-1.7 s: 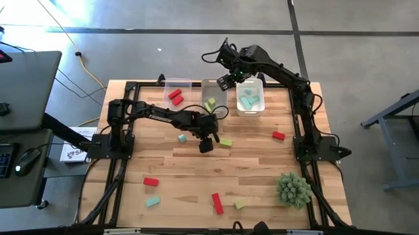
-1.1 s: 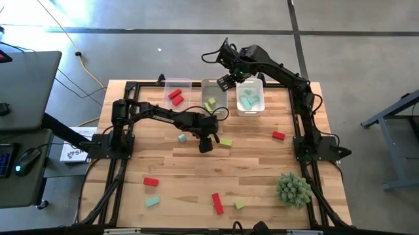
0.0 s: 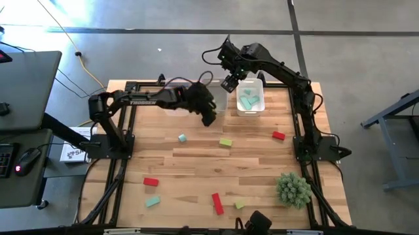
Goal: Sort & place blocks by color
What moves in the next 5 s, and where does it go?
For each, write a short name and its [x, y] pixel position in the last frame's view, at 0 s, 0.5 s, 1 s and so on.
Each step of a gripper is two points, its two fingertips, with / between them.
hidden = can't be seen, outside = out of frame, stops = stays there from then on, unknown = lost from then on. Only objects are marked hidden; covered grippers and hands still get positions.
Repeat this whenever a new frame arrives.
robot's left gripper: [213, 110]/[215, 113] [210, 97]/[212, 99] [209, 100]/[213, 103] [209, 100]/[214, 103] [199, 93]/[203, 98] [176, 100]/[180, 107] [166, 115]/[169, 122] [162, 128]/[164, 135] [160, 142]/[161, 150] [153, 157]/[155, 164] [144, 175]/[147, 183]
robot's right gripper: [232, 82]/[238, 75] [233, 72]/[239, 66] [234, 71]/[240, 65] [234, 74]/[240, 67] [233, 81]/[239, 75] [230, 94]/[236, 87] [221, 118]/[226, 110] [219, 142]/[224, 133] [220, 153]/[226, 144] [219, 144]/[225, 136] [219, 138]/[224, 129]

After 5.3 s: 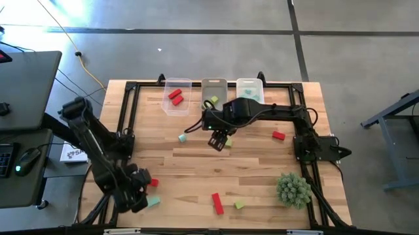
long teal block: [153, 202] [153, 202] [153, 202] [153, 202] [153, 201] [157, 198] [168, 183] [179, 168] [186, 159] [189, 151] hidden
robot's left gripper: [145, 187]/[147, 195] [147, 196]/[149, 205] [149, 198]/[151, 207] [150, 197]/[152, 205] [150, 198]/[151, 203] [154, 198]/[155, 202] [167, 181]/[168, 186] [178, 168]/[177, 172] [188, 160]/[186, 163] [192, 151]/[190, 154] [193, 149]/[191, 152]
robot's right gripper: [219, 136]/[224, 128] [219, 136]/[224, 127] [219, 136]/[224, 127] [219, 136]/[224, 127] [218, 136]/[222, 127] [218, 136]/[222, 127] [214, 145]/[215, 135] [203, 155]/[200, 145] [199, 161]/[194, 151] [196, 157]/[192, 146] [194, 151]/[194, 149]

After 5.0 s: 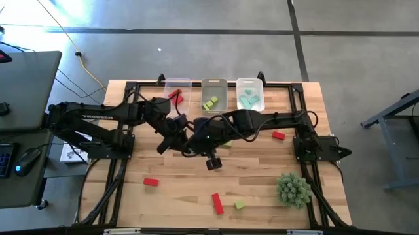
robot's left gripper: [193, 149]/[191, 152] [196, 136]/[194, 140] [196, 116]/[195, 121] [193, 100]/[194, 104] [191, 93]/[193, 97] [191, 93]/[193, 97] [190, 91]/[192, 95] [188, 91]/[191, 95] stops
robot's right gripper: [194, 151]/[194, 149] [196, 139]/[196, 137] [208, 118]/[208, 116] [226, 95]/[226, 94] [240, 96]/[241, 94] [247, 95]/[248, 94] [250, 96]/[253, 93] [251, 91]/[255, 88] [247, 99]/[250, 96] [260, 119]/[264, 115] [276, 130]/[280, 126]

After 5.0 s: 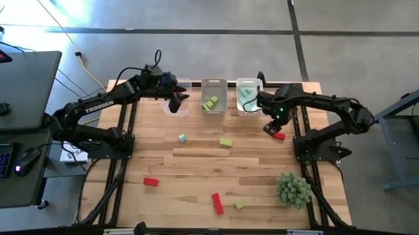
red block: [279, 136] hidden [279, 136] [279, 136] [279, 136] [275, 136] [256, 131] [236, 129] [227, 134] [217, 139] [214, 148]
robot's left gripper: [186, 90]/[189, 96] [186, 90]/[189, 95] [186, 90]/[189, 95] [186, 90]/[189, 95] [186, 90]/[189, 95] [186, 90]/[189, 95] [186, 92]/[188, 97] [186, 95]/[187, 102] [192, 109]/[190, 116] [200, 123]/[197, 131] [203, 137]/[199, 146]
robot's right gripper: [276, 131]/[281, 126] [280, 138]/[285, 130] [277, 138]/[282, 130] [275, 137]/[280, 130] [278, 141]/[283, 134] [279, 141]/[281, 138] [259, 136]/[261, 134] [223, 123]/[226, 121] [212, 125]/[213, 123] [215, 141]/[214, 139] [216, 154]/[215, 151]

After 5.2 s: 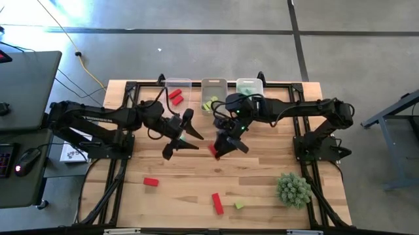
red block: [213, 151] [206, 156] [202, 152] [201, 149] [201, 148] [201, 144] [199, 129] [190, 106] [185, 97] [181, 93] [177, 89]
robot's left gripper: [204, 140]/[200, 148] [203, 145]/[198, 154] [202, 146]/[198, 154] [202, 146]/[199, 152] [200, 148]/[199, 150] [201, 143]/[200, 144] [198, 128]/[198, 130] [191, 104]/[191, 105] [179, 84]/[179, 85] stops
robot's right gripper: [216, 157]/[213, 154] [207, 163]/[205, 160] [203, 156]/[201, 153] [202, 152]/[200, 149] [202, 150]/[200, 147] [198, 145]/[194, 138] [196, 124]/[194, 118] [194, 110]/[196, 104] [196, 106]/[200, 100] [197, 103]/[202, 97] [198, 106]/[203, 101]

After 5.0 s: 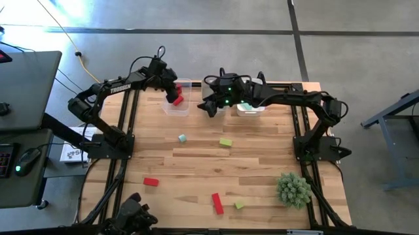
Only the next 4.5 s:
long green block: [226, 142] hidden hidden hidden [226, 142] [226, 143] [225, 142] [221, 138] [209, 125] [212, 96]
robot's left gripper: [177, 86]/[178, 88] [175, 85]/[178, 89] [176, 84]/[180, 88] [179, 94]/[182, 100] [177, 102]/[180, 108] [177, 105]/[180, 110] [176, 102]/[179, 108] [173, 96]/[176, 102] [169, 83]/[173, 90] [167, 79]/[172, 85]
robot's right gripper: [198, 106]/[203, 101] [202, 119]/[207, 112] [216, 133]/[222, 124] [226, 142]/[231, 134] [227, 145]/[230, 135] [227, 146]/[230, 136] [226, 148]/[229, 139] [226, 145]/[227, 142] [210, 129]/[212, 126] [210, 98]/[212, 95]

